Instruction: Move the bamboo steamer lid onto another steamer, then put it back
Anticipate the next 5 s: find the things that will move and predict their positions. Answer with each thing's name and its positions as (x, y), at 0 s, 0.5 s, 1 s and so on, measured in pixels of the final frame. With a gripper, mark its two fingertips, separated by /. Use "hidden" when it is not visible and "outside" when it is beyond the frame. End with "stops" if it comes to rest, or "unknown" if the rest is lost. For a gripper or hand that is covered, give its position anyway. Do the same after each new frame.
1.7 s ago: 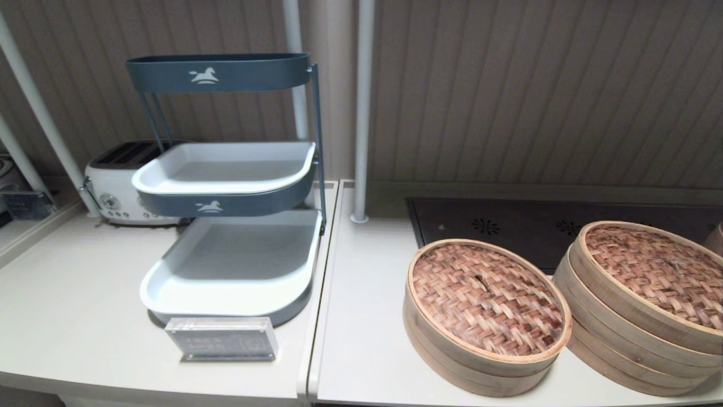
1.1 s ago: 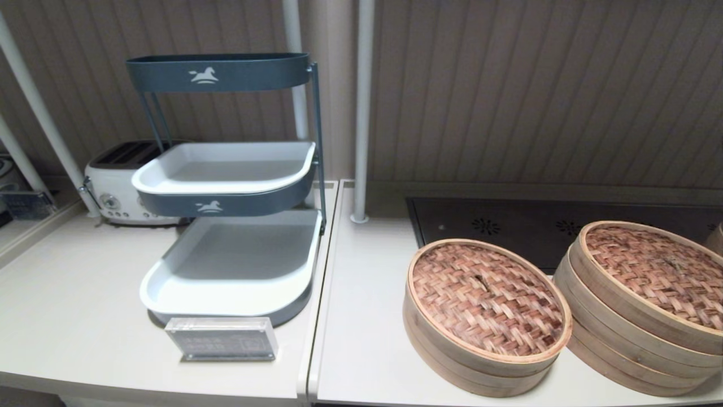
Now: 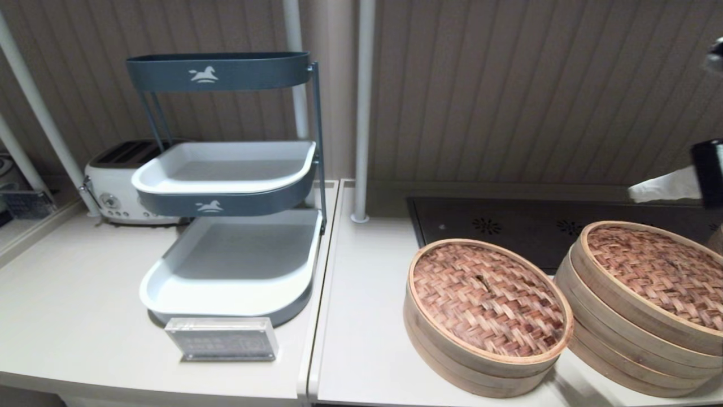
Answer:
woven bamboo steamer lid: (489, 306) (489, 306) (489, 306) (489, 306) (489, 306) (489, 306) (489, 306) (494, 297) (498, 288) (504, 278) (520, 262)
robot's right gripper: (630, 192)/(632, 192) (531, 235)/(546, 230) (484, 253)/(519, 240) (464, 273)/(504, 257) (464, 290)/(507, 271) (464, 291)/(501, 274) (483, 286)/(485, 285) (489, 287)/(491, 287) (490, 262)/(492, 262) (497, 244)/(499, 244) (513, 226)/(515, 226)

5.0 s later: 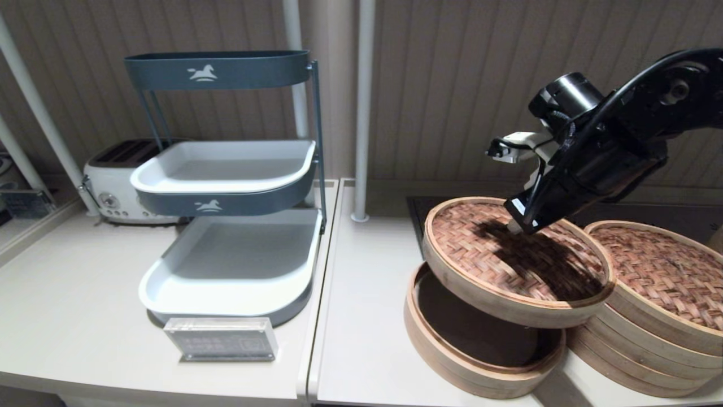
woven bamboo steamer lid: (520, 262) (543, 254) (567, 246) (609, 244) (648, 250) (673, 263) (689, 269) (696, 265) (698, 261) (701, 262) (704, 265)
robot's right gripper: (513, 226)/(515, 226) (526, 212)/(528, 211) (554, 208)/(556, 207) (605, 206)/(608, 205) (642, 214)/(644, 213) (669, 232)/(672, 232) (689, 237)/(691, 237) (694, 231)/(696, 231) (696, 227)/(698, 227) (695, 231)/(697, 230) (702, 232)/(705, 232)

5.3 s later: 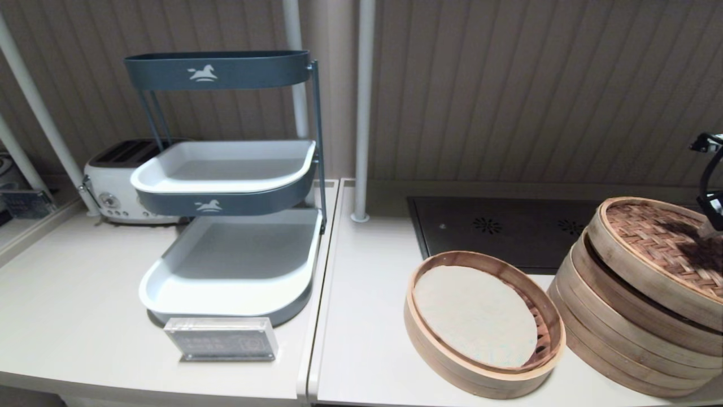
woven bamboo steamer lid: (705, 265) (705, 270) (705, 270) (705, 269) (702, 274) (700, 279) (697, 281) stops
robot's right gripper: (703, 233)/(706, 233) (701, 239)/(704, 238) (700, 241)/(703, 240) (705, 236)/(708, 236) (709, 232)/(712, 232) (705, 239)/(708, 238) (700, 245)/(703, 244) (696, 242)/(698, 242) (684, 242)/(711, 239) (678, 232)/outside (718, 211)/outside

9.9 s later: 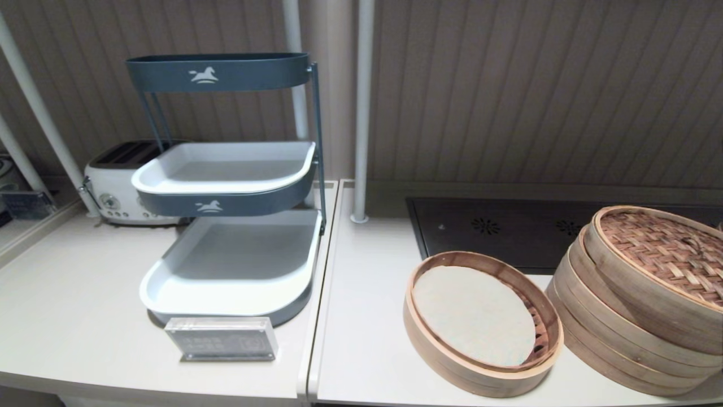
woven bamboo steamer lid: (694, 279) (694, 279) (694, 279) (694, 279) (694, 279) (694, 279) (694, 279) (694, 279) (694, 279) (695, 277) (702, 264)
robot's right gripper: outside outside outside (715, 230)/outside (687, 243)/outside (675, 243)/outside (671, 245)/outside (681, 249)/outside (698, 257)/(701, 258) (698, 256)/(701, 257) (710, 235)/(712, 235)

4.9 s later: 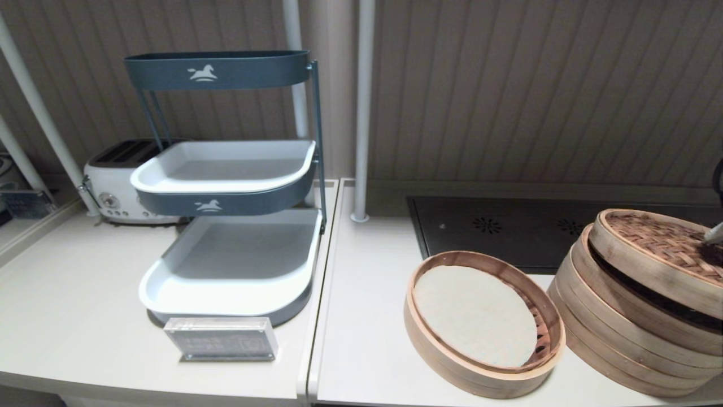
woven bamboo steamer lid: (700, 267) (705, 256) (698, 249) (677, 243) (649, 238) (622, 232) (592, 230) (558, 237) (541, 242) (523, 248) (506, 253)
robot's right gripper: (707, 240)/(710, 240) (712, 230)/(714, 230) (705, 223)/(707, 224) (680, 215)/(683, 215) (651, 199)/(653, 200) (622, 195)/(624, 195) (583, 194)/(586, 195) (550, 202)/(552, 202) (532, 210)/(535, 210) (516, 217)/(518, 217) (499, 222)/(501, 221)

